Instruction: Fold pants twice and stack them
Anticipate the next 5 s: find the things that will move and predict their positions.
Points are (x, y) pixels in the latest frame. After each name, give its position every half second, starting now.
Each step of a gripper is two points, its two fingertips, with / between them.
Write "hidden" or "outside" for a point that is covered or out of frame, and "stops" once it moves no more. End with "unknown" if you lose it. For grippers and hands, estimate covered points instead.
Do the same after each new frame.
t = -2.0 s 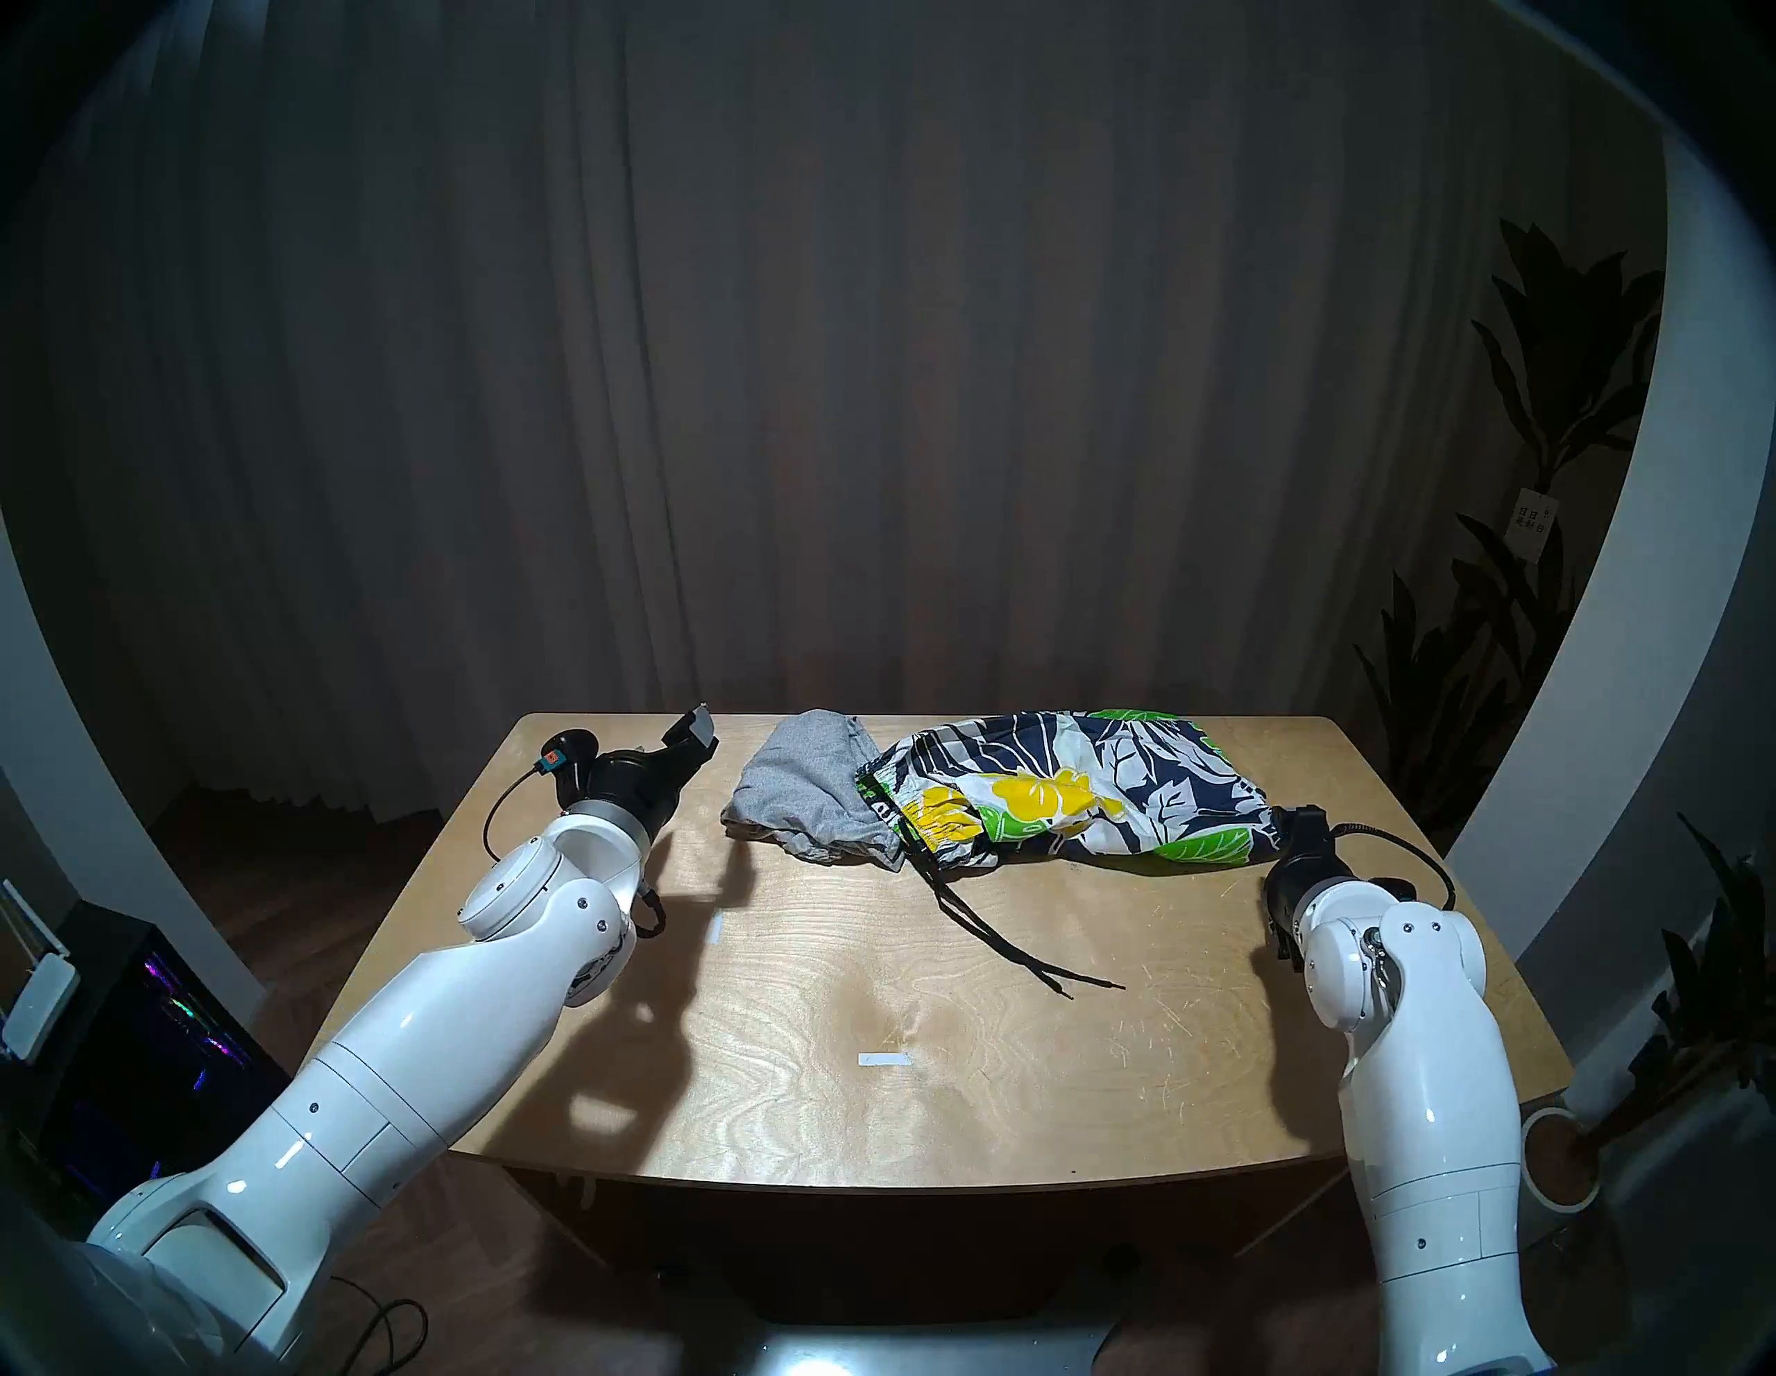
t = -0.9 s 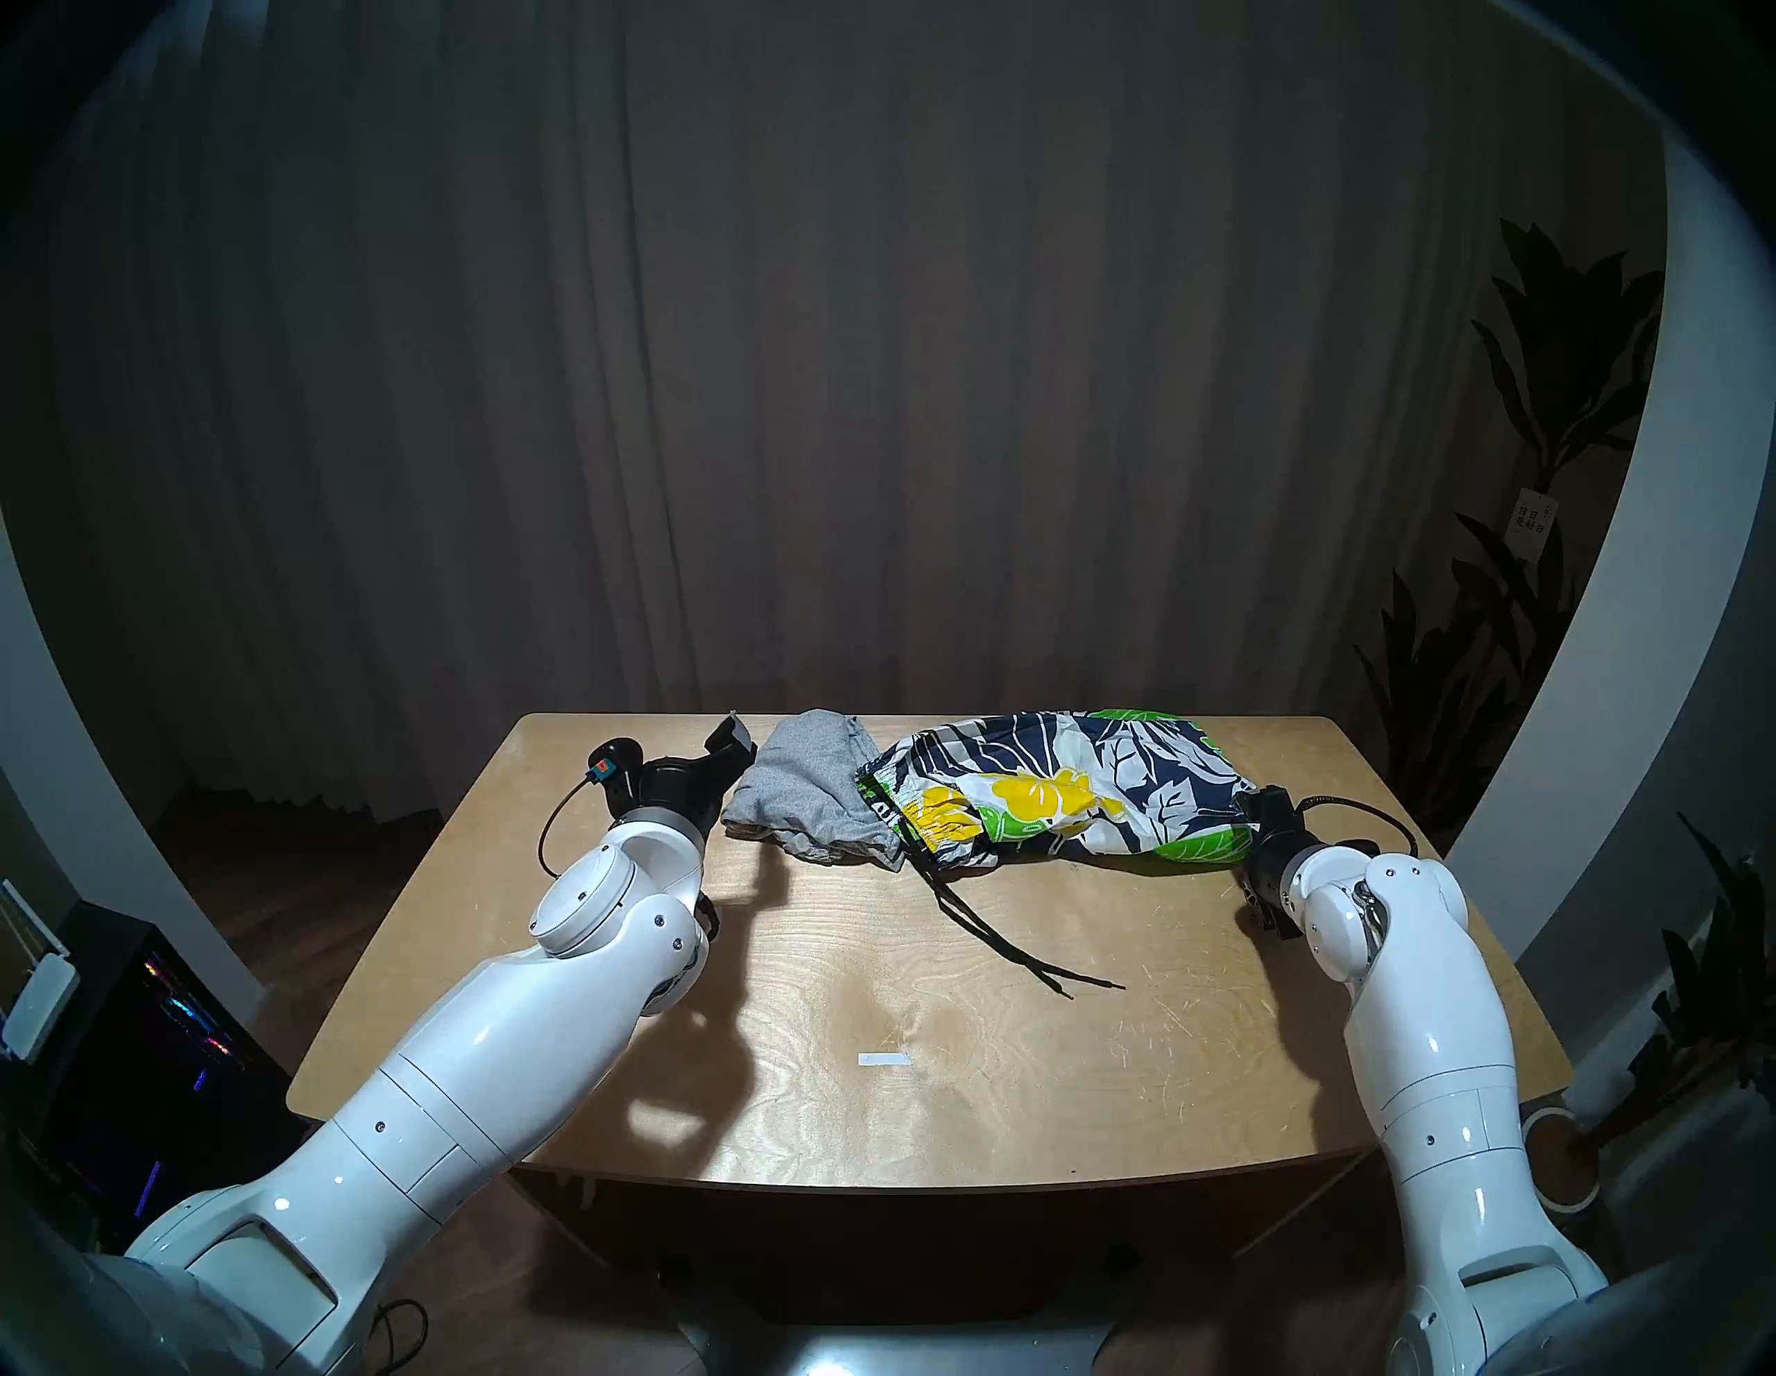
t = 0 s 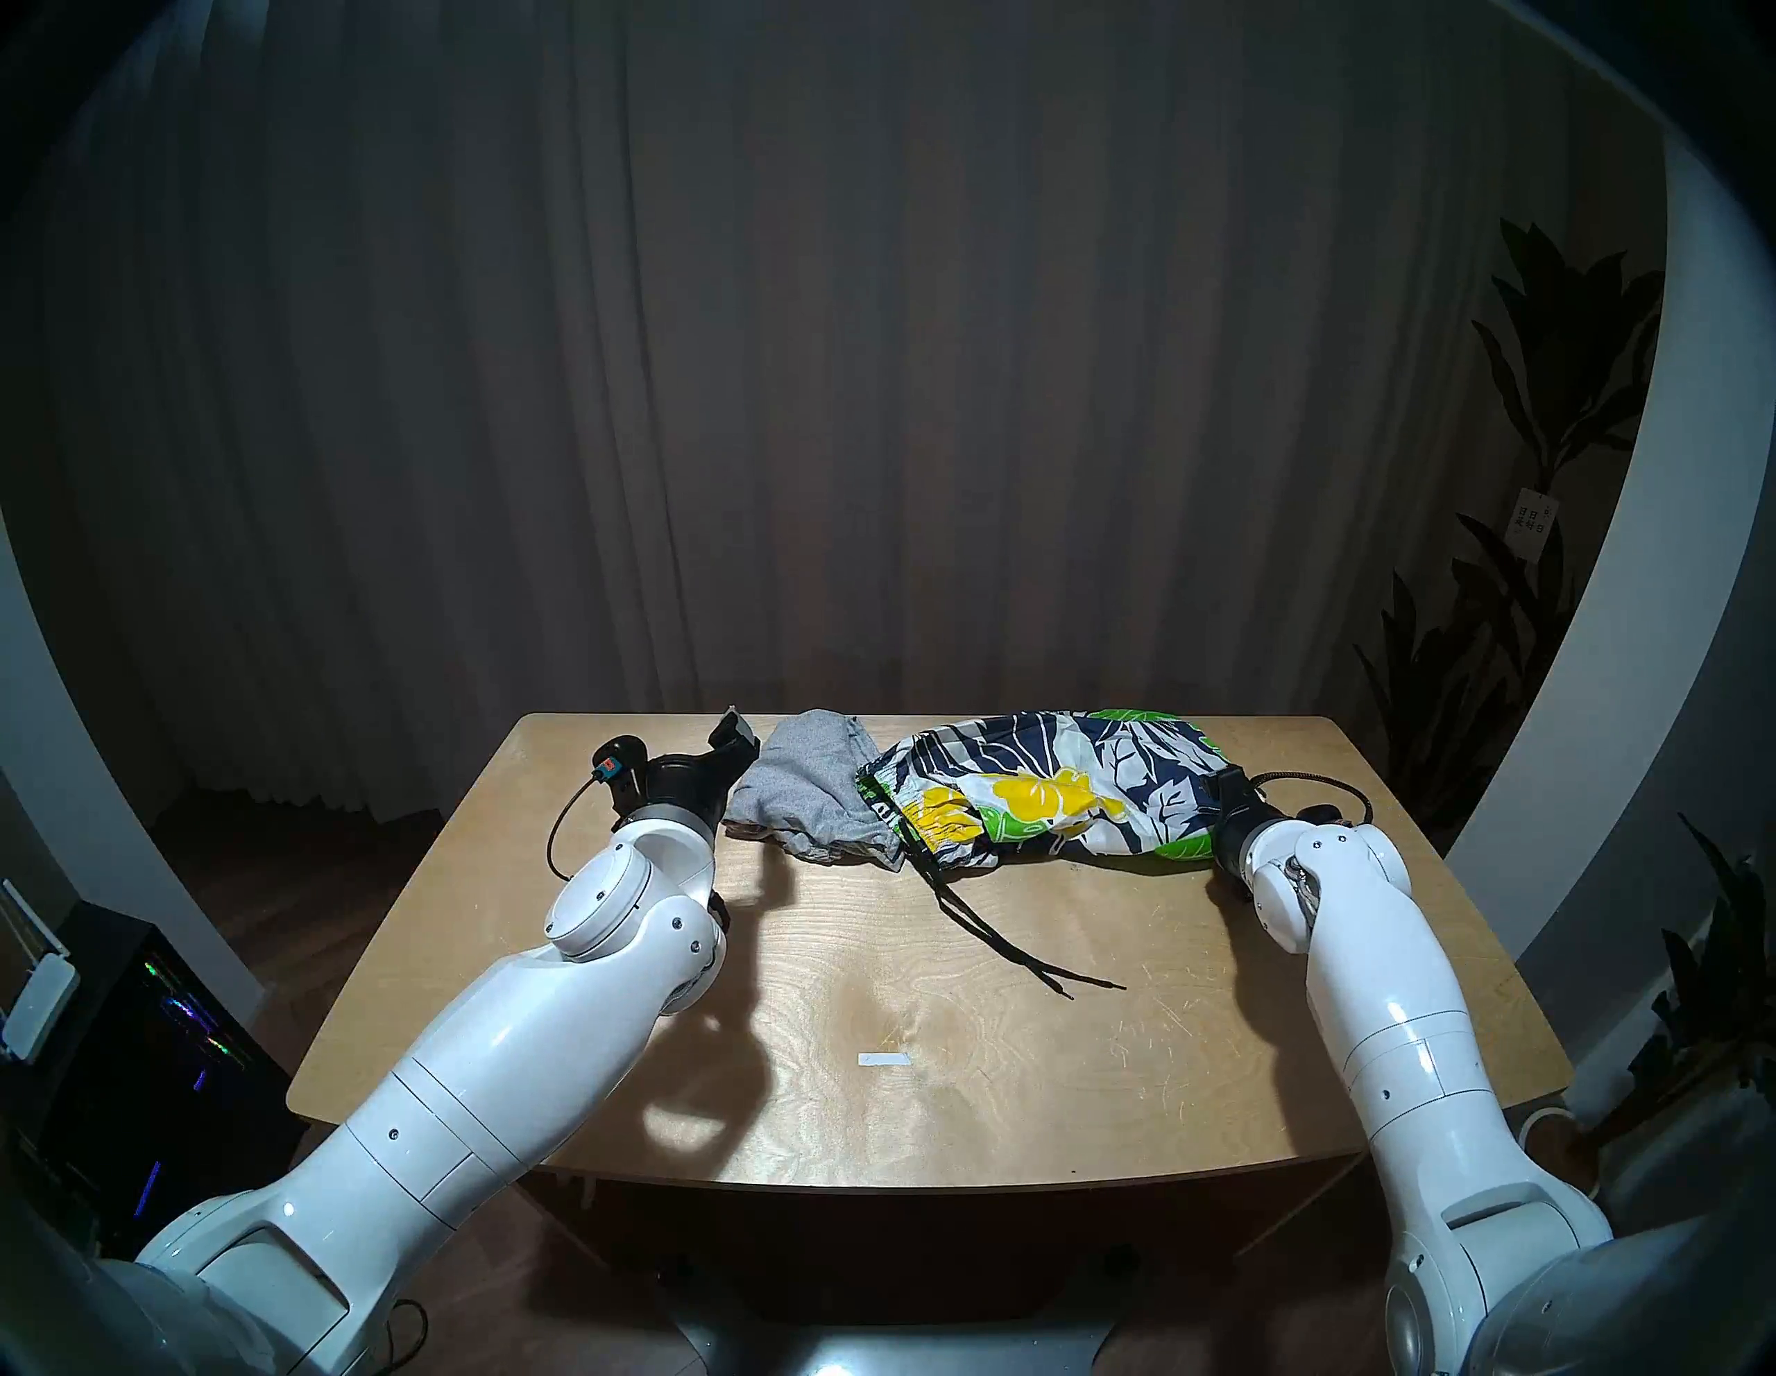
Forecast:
floral patterned shorts: (1063, 788) (1057, 788) (1053, 786) (1052, 785) (1050, 785) (1044, 785) (1036, 783) (1028, 782) stops
robot's right gripper: (1220, 846)/(1201, 784) (1206, 834)/(1184, 774) (1194, 823)/(1171, 768) (1191, 826)/(1177, 795) (1186, 816)/(1182, 809) (1154, 823)/(1153, 821) (1180, 800)/(1179, 798) (1160, 754)/(1158, 752) (1160, 715)/(1158, 714) (1133, 711)/(1131, 712) (1089, 688)/(1088, 689)

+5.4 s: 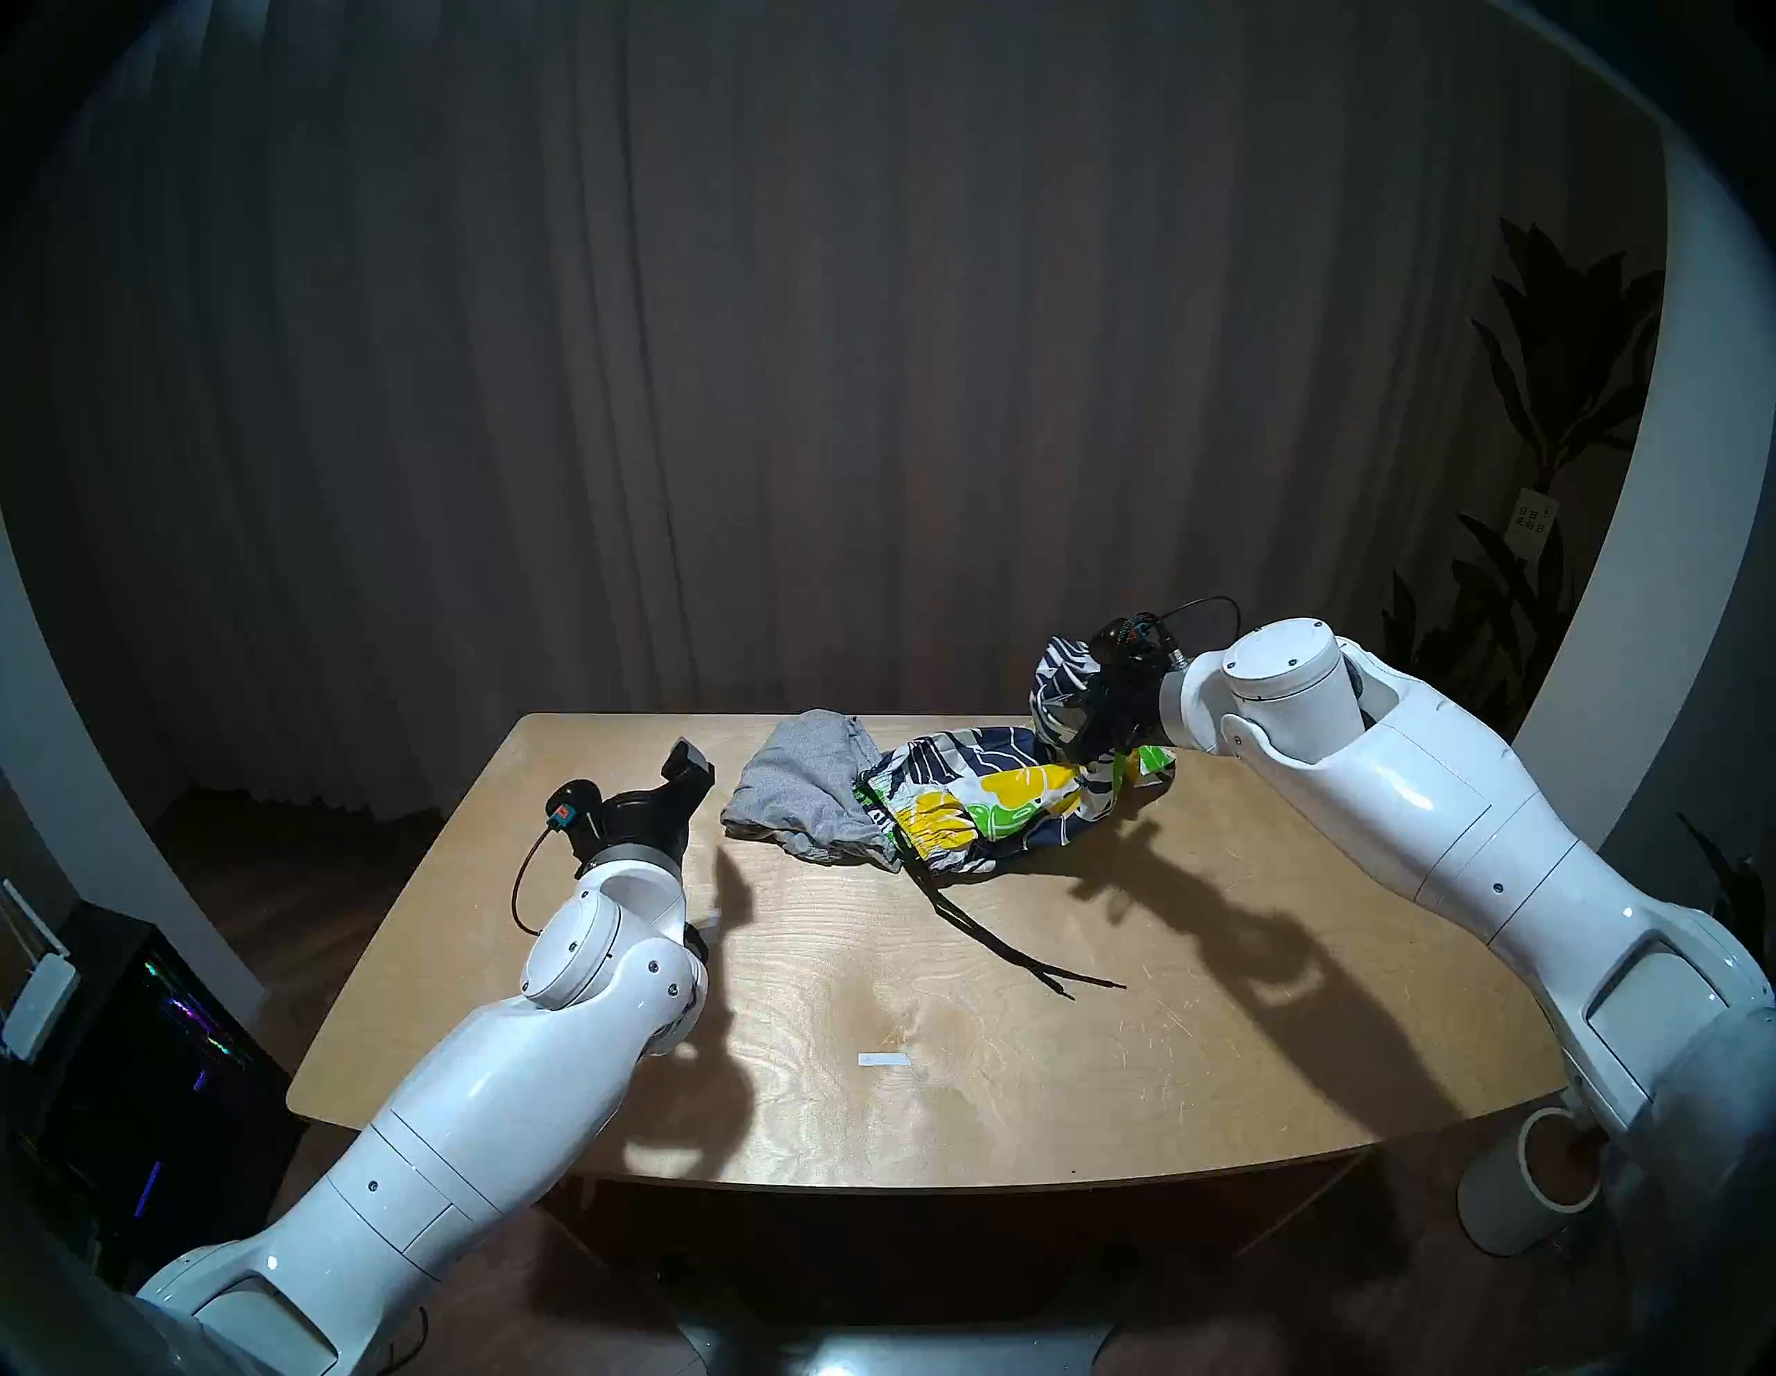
floral patterned shorts: (1018, 777) (1003, 789) (988, 802) (980, 807) (975, 805) (973, 806) (982, 813) (990, 817) stops
robot's left gripper: (626, 793)/(681, 744) (595, 820)/(649, 766) (576, 825)/(627, 767) (555, 833)/(604, 773) (557, 829)/(606, 769) (566, 820)/(615, 762) (573, 817)/(622, 759) (588, 811)/(637, 757) (602, 810)/(654, 759) (628, 829)/(682, 781) (661, 840)/(716, 795)
robot's right gripper: (1043, 703)/(1042, 704) (985, 739)/(984, 741) (940, 773)/(940, 775) (897, 796)/(897, 798) (893, 791)/(894, 794) (889, 778)/(899, 855) (940, 808)/(948, 886) (1012, 782)/(1005, 857) (1077, 784)/(1054, 846) (1150, 988)/(1125, 1042) (1174, 1044)/(1147, 1091)

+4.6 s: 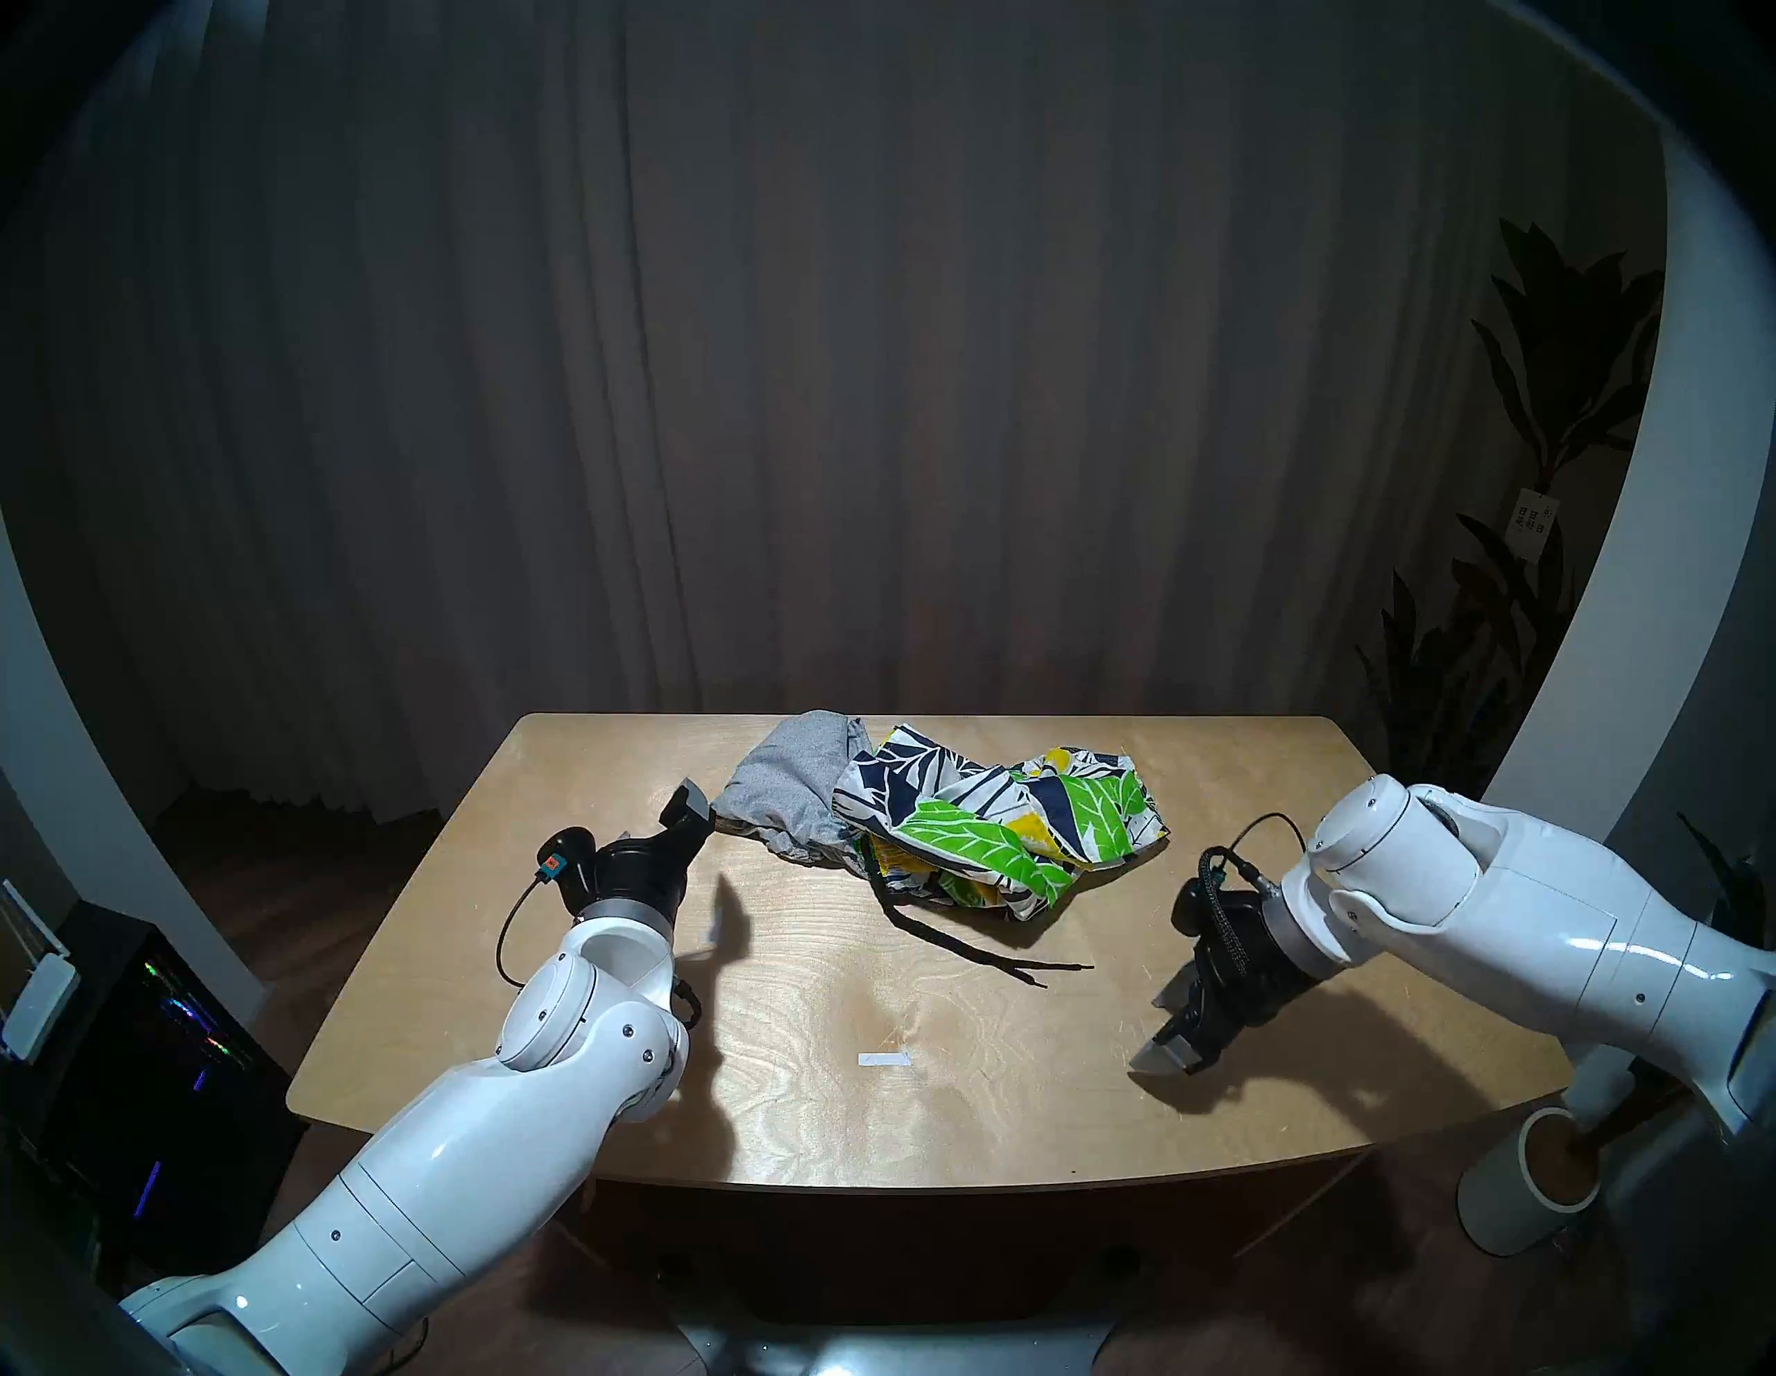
robot's left gripper: (635, 832)/(690, 785) (665, 839)/(721, 794) (672, 827)/(727, 782) (673, 811)/(727, 766) (662, 795)/(717, 751) (656, 796)/(711, 753) (660, 791)/(716, 751) (667, 788)/(723, 750) (681, 785)/(738, 748) (689, 782)/(745, 748) (704, 779)/(756, 748)
robot's right gripper: (1160, 1012)/(1134, 1066) (1175, 1052)/(1148, 1098) (1177, 1052)/(1152, 1081) (1194, 914)/(1175, 918) (1194, 845)/(1190, 824) (1197, 921)/(1180, 929) (1297, 836)/(1265, 881) (1312, 693)/(1281, 768) (1355, 584)/(1329, 674) (1317, 560)/(1317, 652) (1341, 528)/(1320, 616)

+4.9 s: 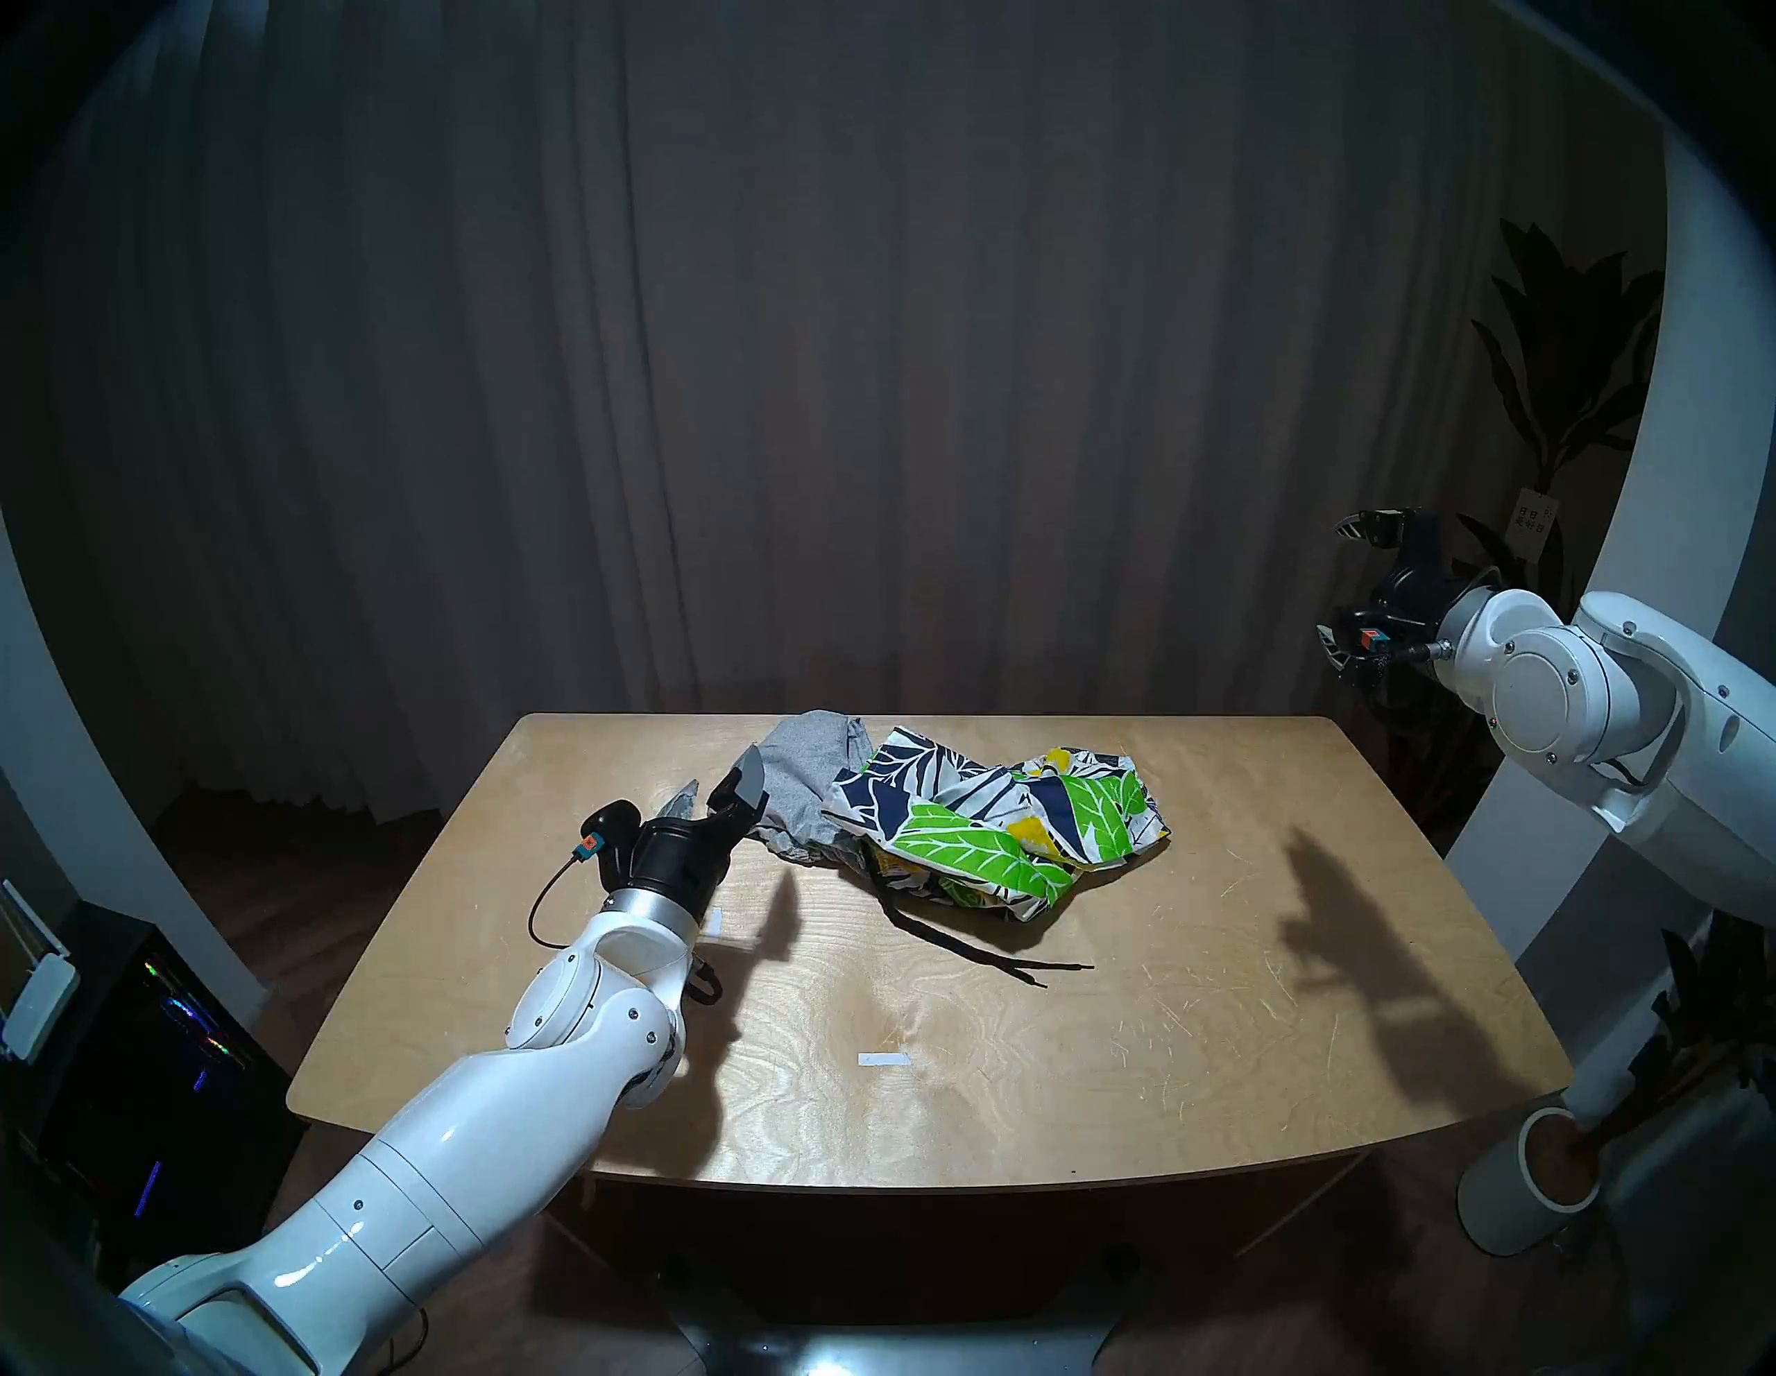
robot's left gripper: (702, 782)/(754, 751) (709, 769)/(760, 738) (705, 766)/(755, 737) (698, 770)/(748, 740) (703, 771)/(753, 741) (702, 776)/(753, 746) (703, 781)/(753, 751) (697, 789)/(747, 758) (683, 802)/(732, 771) (702, 809)/(755, 780) (726, 809)/(782, 781)
robot's right gripper: (1337, 535)/(1325, 624) (1336, 554)/(1291, 634) (1303, 592)/(1249, 662) (1298, 609)/(1230, 649) (1257, 646)/(1193, 644) (1219, 732)/(1170, 698) (1224, 776)/(1193, 718) (1196, 820)/(1174, 749) (1179, 863)/(1150, 789) (1201, 843)/(1170, 773) (1190, 845)/(1161, 776)

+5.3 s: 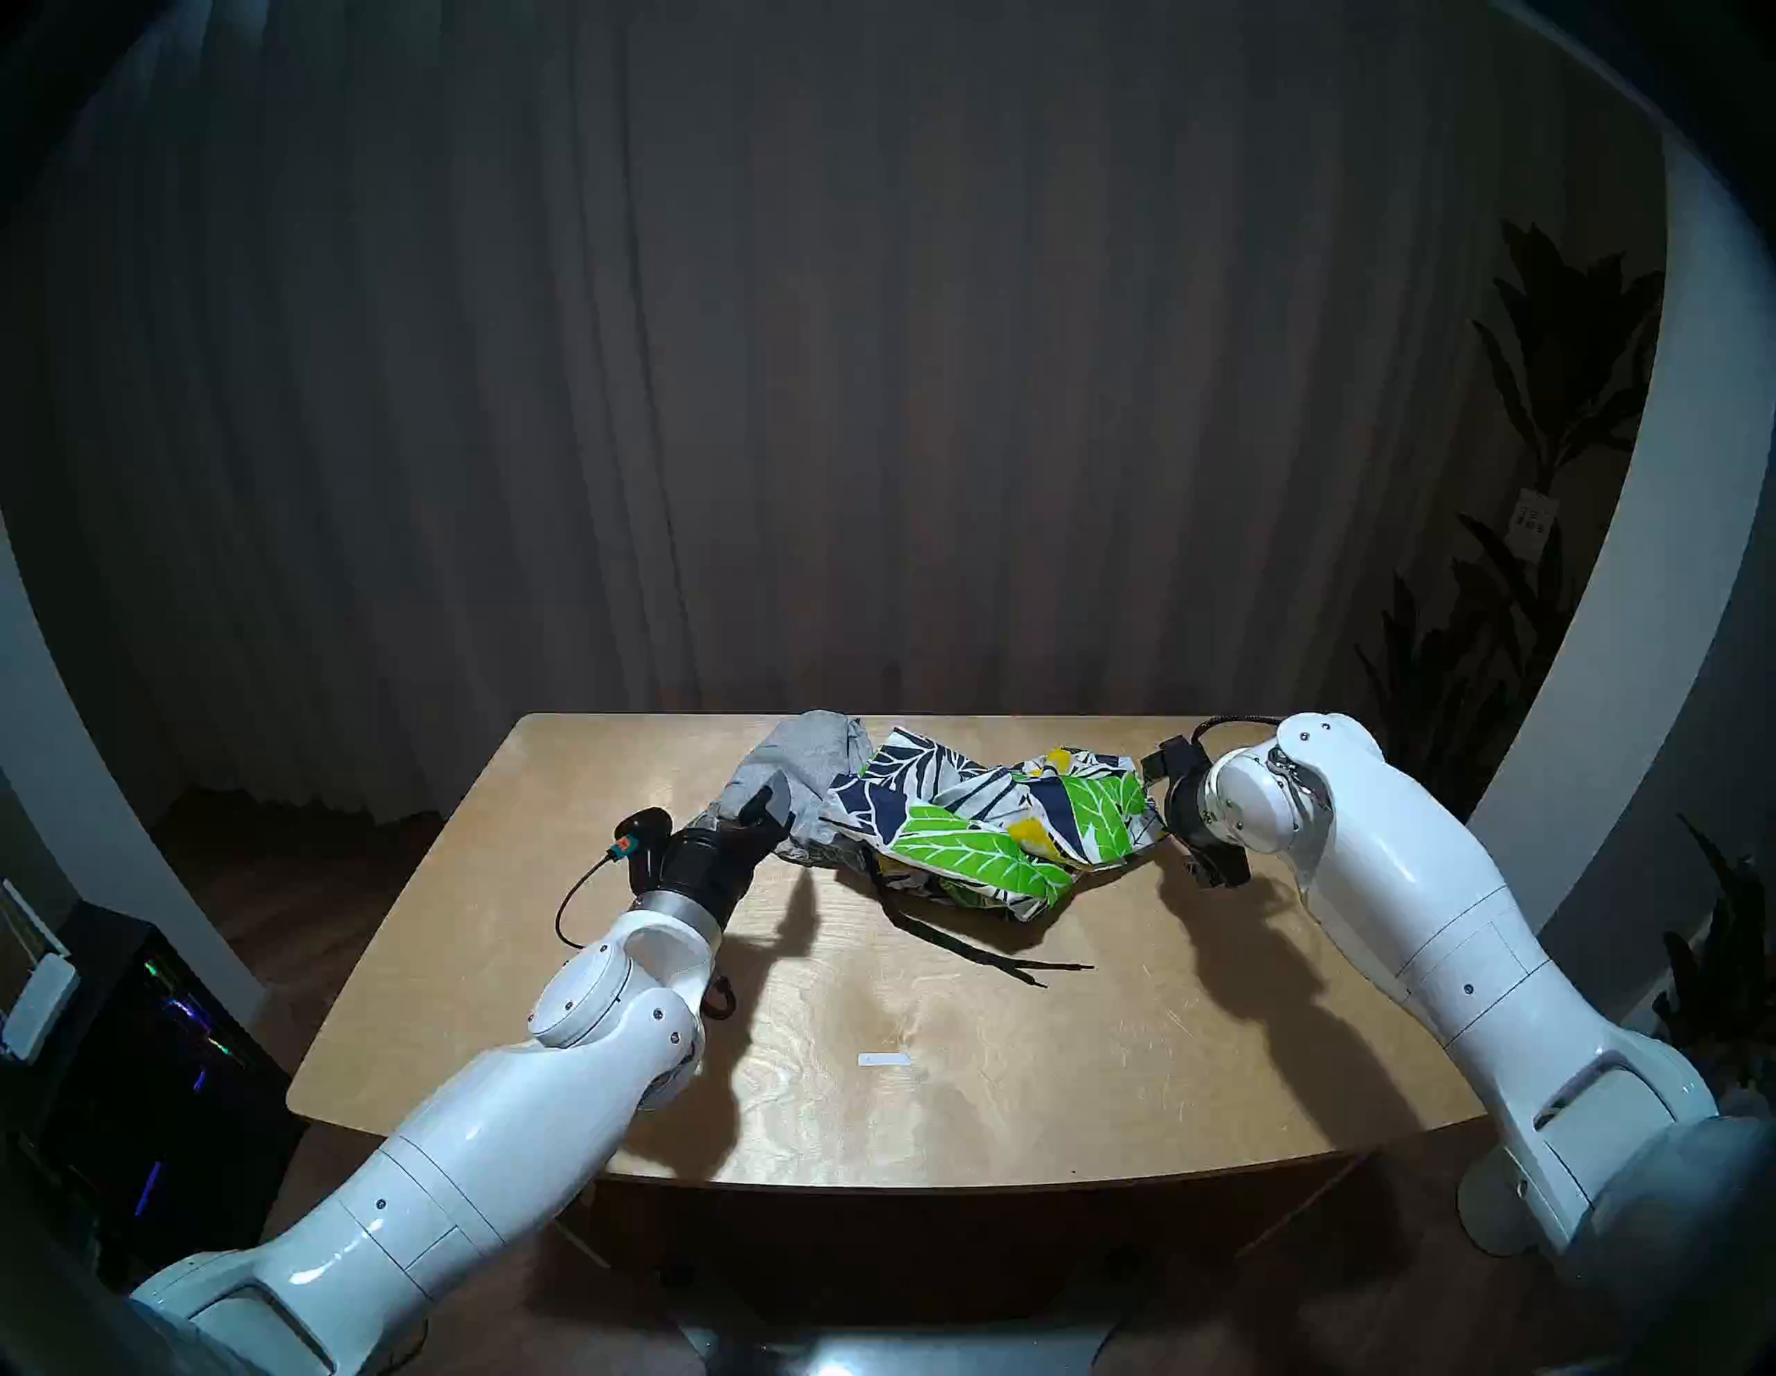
floral patterned shorts: (996, 821) (993, 821) (988, 821) (985, 818) (971, 818) (964, 817) (957, 813) (957, 807) stops
robot's left gripper: (724, 805)/(781, 776) (725, 807)/(785, 778) (728, 808)/(788, 778) (729, 802)/(789, 772) (702, 802)/(761, 770) (658, 817)/(716, 782) (609, 835)/(665, 794) (567, 853)/(622, 808) (527, 877)/(580, 827) (534, 869)/(584, 819) (610, 858)/(662, 812)
robot's right gripper: (1176, 853)/(1147, 786) (1157, 860)/(1130, 795) (1135, 822)/(1123, 796) (1125, 751)/(1124, 749) (1040, 713)/(1039, 711) (965, 683)/(964, 681) (901, 662)/(900, 660) (870, 674)/(868, 672) (835, 713)/(817, 689) (820, 690)/(777, 630) (1014, 673)/(978, 616)

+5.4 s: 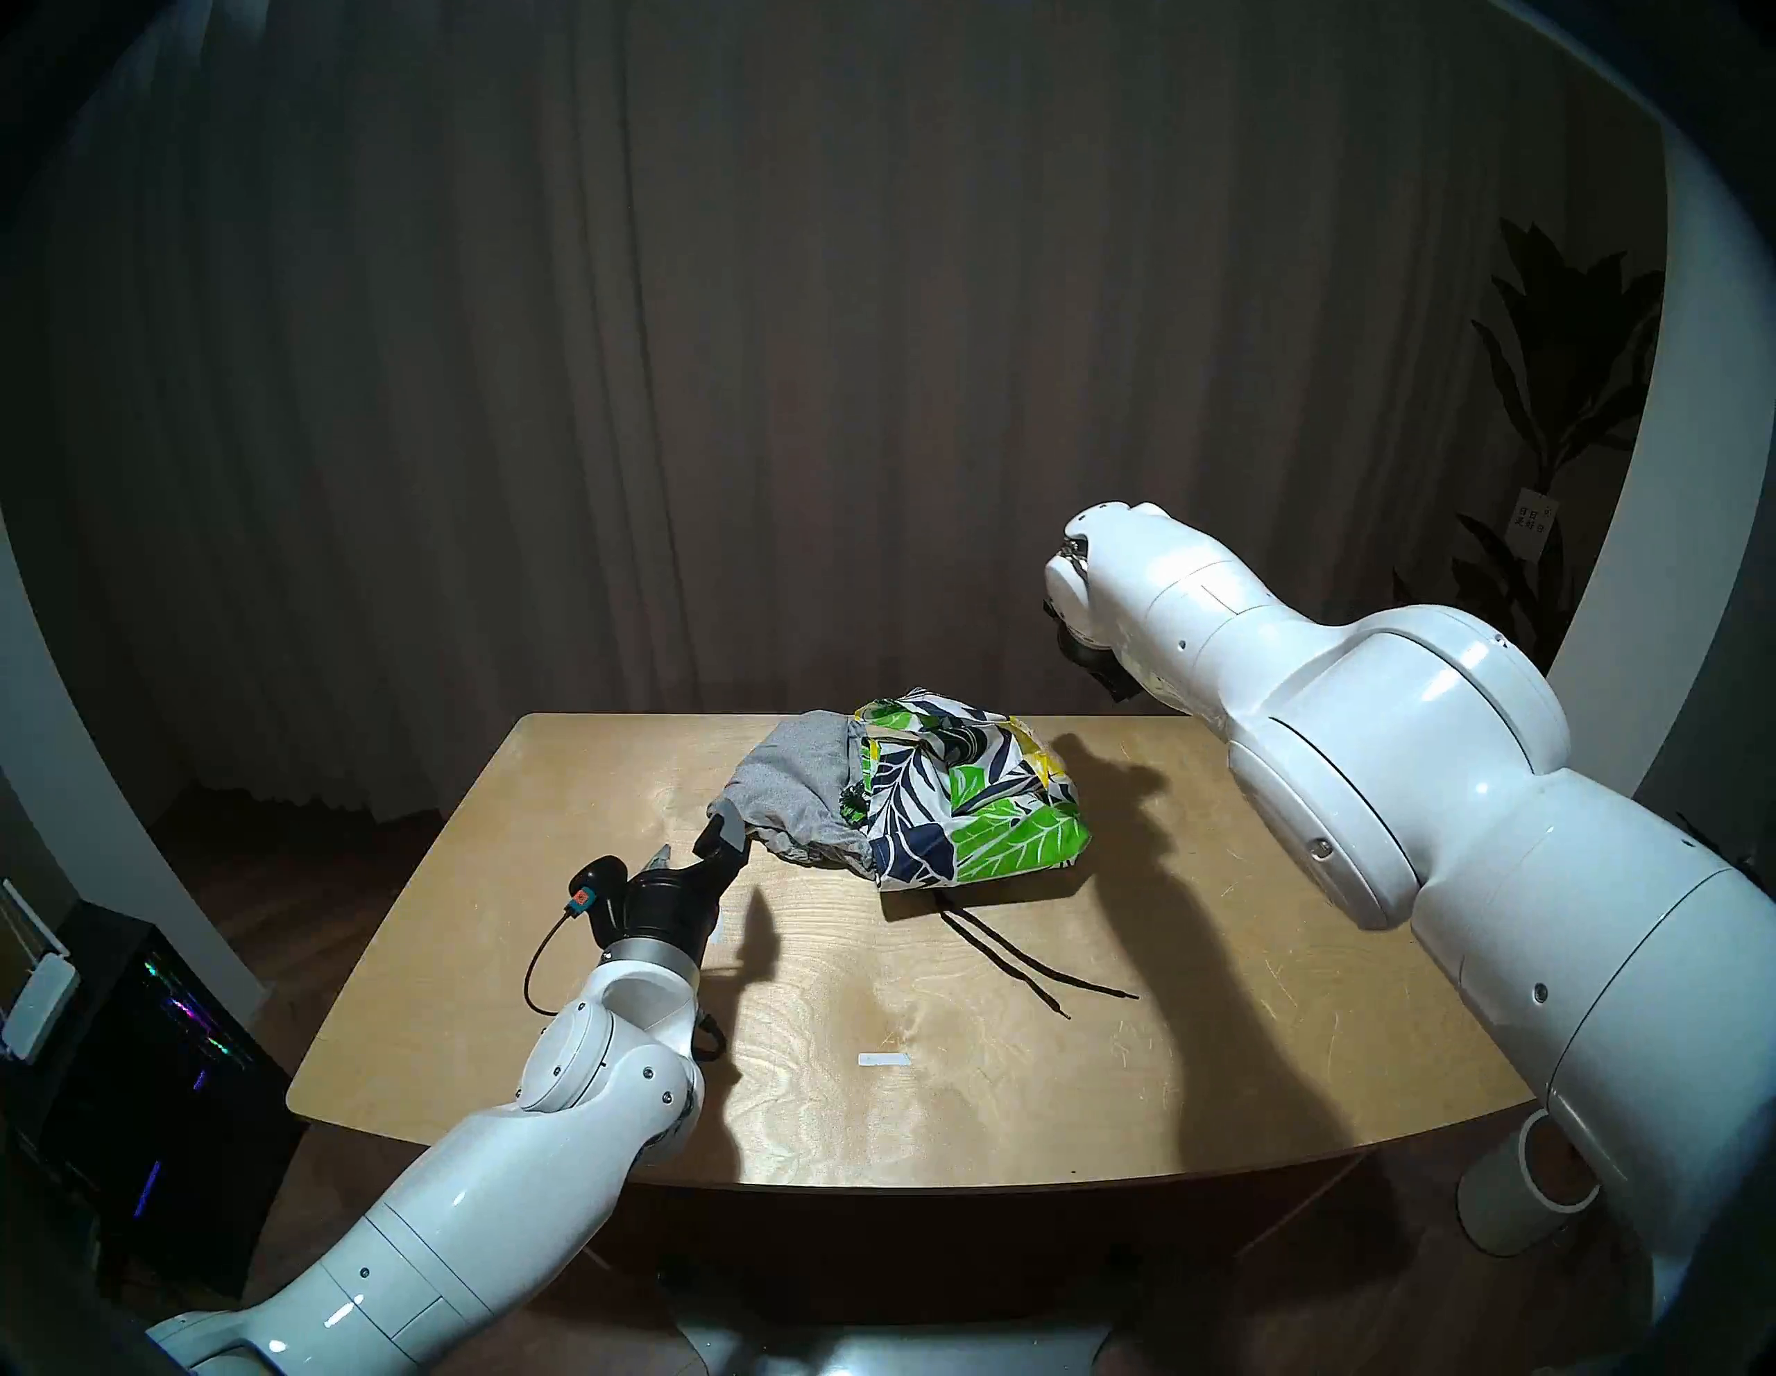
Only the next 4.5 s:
robot's left gripper: (672, 845)/(727, 804) (706, 839)/(763, 800) (714, 830)/(771, 792) (707, 827)/(764, 789) (698, 827)/(755, 788) (698, 827)/(756, 787) (706, 830)/(765, 792) (693, 845)/(753, 805) (659, 850)/(721, 807) (638, 857)/(698, 812)
robot's right gripper: (1102, 687)/(1067, 632) (1045, 740)/(1007, 686) (1020, 760)/(981, 706) (956, 759)/(913, 705) (976, 759)/(930, 708) (972, 761)/(923, 712) (959, 785)/(908, 735) (912, 791)/(862, 738) (879, 787)/(826, 734) (886, 772)/(835, 721)

